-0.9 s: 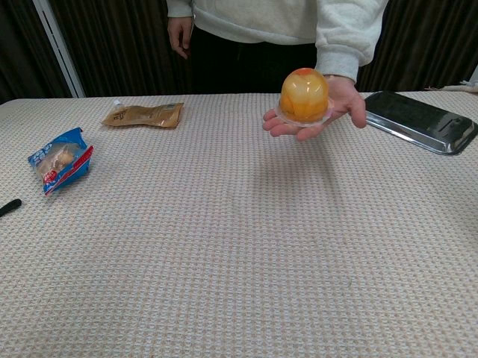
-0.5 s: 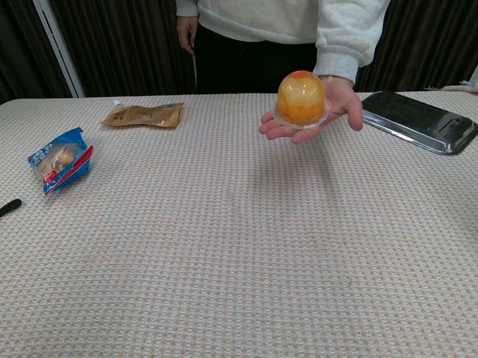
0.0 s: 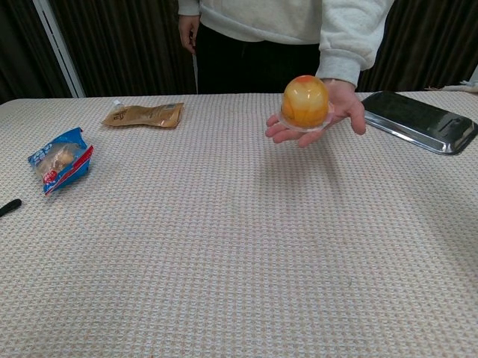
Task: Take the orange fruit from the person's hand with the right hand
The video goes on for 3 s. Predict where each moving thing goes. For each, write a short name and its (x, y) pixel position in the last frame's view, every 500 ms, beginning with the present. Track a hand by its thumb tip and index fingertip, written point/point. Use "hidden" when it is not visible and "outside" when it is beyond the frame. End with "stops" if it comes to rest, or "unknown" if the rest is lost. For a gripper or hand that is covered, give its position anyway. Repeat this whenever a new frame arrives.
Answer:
orange fruit jelly cup: (305, 104) (314, 109) (311, 111) (311, 112) (312, 110) (330, 90) (420, 79)
five-fingered robot hand: outside (389, 98)/(365, 26) (325, 117)/(309, 57) (320, 129)/(307, 77) (312, 120)/(308, 84) (331, 101)/(325, 62) (425, 92)/(415, 48)
human hand on the right: (361, 133)/(300, 145) (370, 139)/(309, 153) (367, 143)/(306, 155) (366, 145)/(307, 156) (366, 152)/(308, 158) (360, 153)/(299, 155) (359, 150)/(298, 153)

